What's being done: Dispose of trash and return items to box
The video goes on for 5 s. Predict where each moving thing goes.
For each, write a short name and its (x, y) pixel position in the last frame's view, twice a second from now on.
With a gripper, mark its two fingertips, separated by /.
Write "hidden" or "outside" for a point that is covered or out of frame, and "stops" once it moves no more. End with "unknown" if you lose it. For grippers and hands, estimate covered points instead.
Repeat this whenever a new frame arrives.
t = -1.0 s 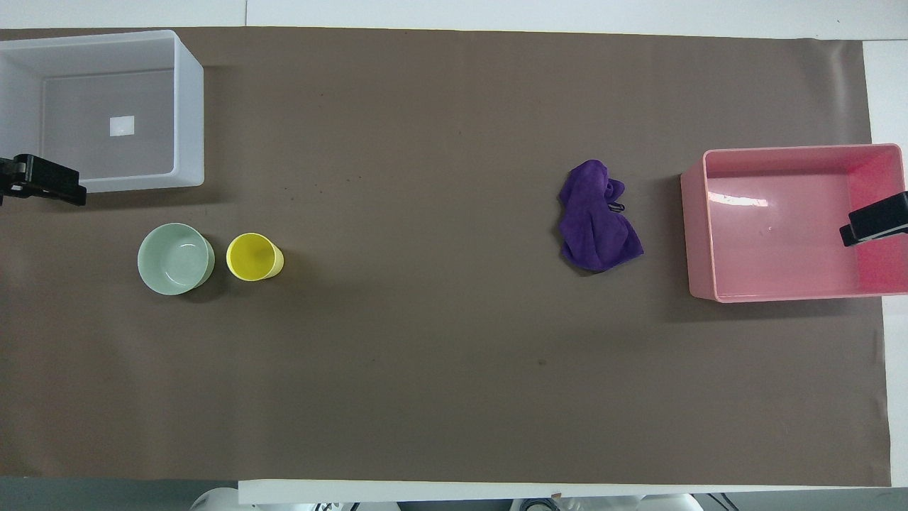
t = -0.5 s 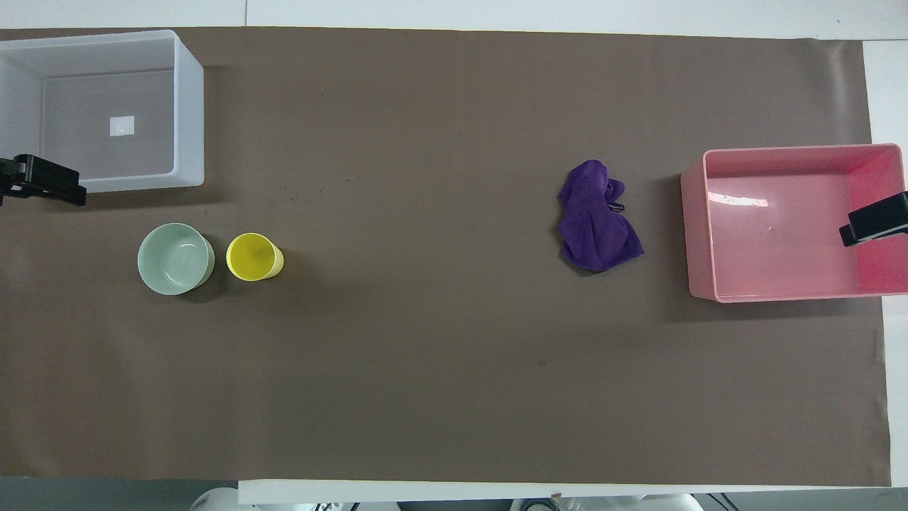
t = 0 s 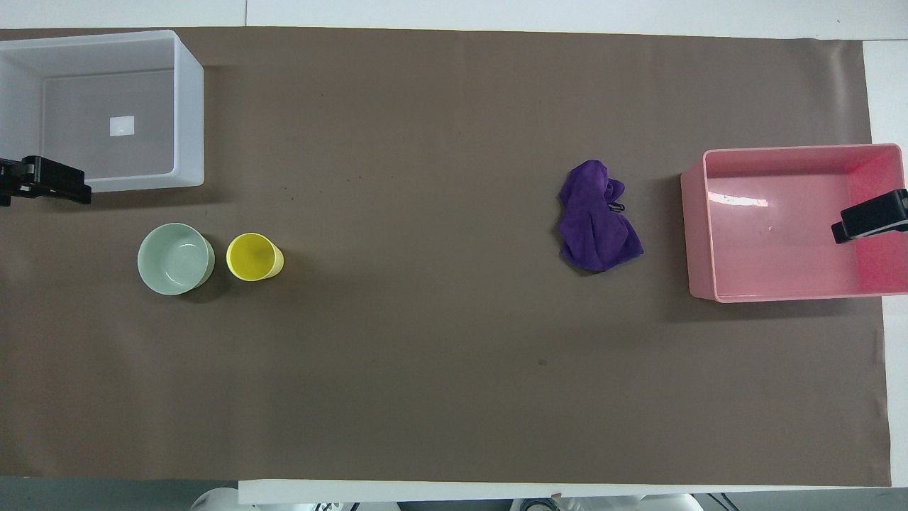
pale green bowl: (176, 258) (176, 258) (176, 255) (165, 231) (112, 162) (110, 107) (137, 115) stops
yellow cup: (254, 257) (254, 257) (254, 257) (254, 257) (254, 257) (254, 257) (254, 257) (254, 257) (254, 257) (255, 256) (237, 222)
purple cloth: (597, 220) (597, 220) (597, 220) (597, 220) (599, 219) (638, 213) (734, 202) (842, 224) (804, 241) (765, 237) (765, 237)
robot's left gripper: (81, 195)/(5, 197) (151, 234)/(94, 242) (161, 250)/(138, 254) (133, 243)/(131, 243) (66, 174)/(64, 175) (91, 118)/(90, 119) (106, 104)/(83, 115) (115, 155)/(56, 176) (233, 258)/(179, 273) (243, 264)/(212, 275) (214, 228)/(212, 228)
robot's right gripper: outside/(839, 233) (820, 184)/(751, 198) (751, 177)/(691, 191) (632, 179)/(583, 192) (606, 191)/(581, 198) (617, 183)/(613, 184) (739, 170)/(733, 171) (852, 194)/(845, 195) (809, 216)/(804, 217) (808, 206)/(773, 214) (779, 189)/(721, 198)

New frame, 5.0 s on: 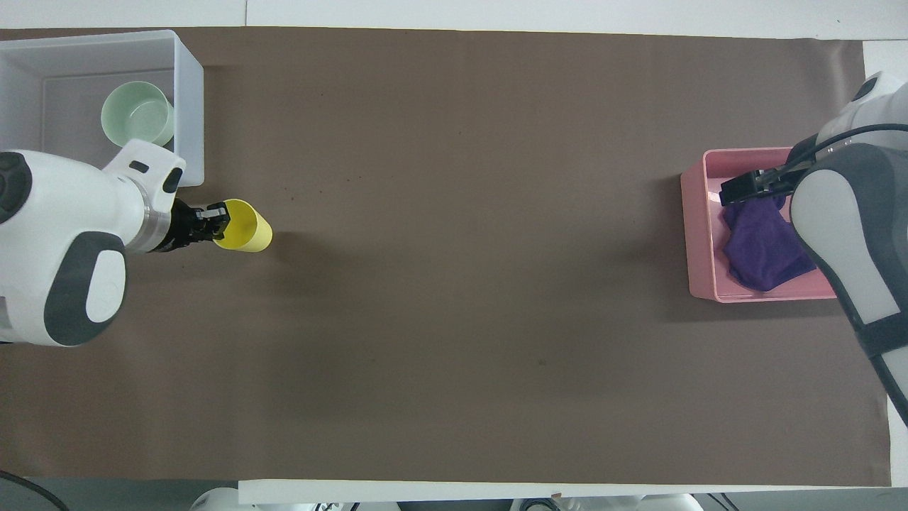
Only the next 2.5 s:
yellow cup: (241, 226) (140, 132) (101, 116) (119, 119) stops
robot's left gripper: (215, 231)/(214, 231) (76, 135)/(74, 136) (91, 126)/(89, 127) (100, 115)/(84, 125) (136, 168)/(73, 186) (75, 222)/outside
robot's right gripper: (780, 189)/(723, 199) (814, 207)/(747, 215) (866, 248)/(791, 259) (868, 233)/(793, 248) stops

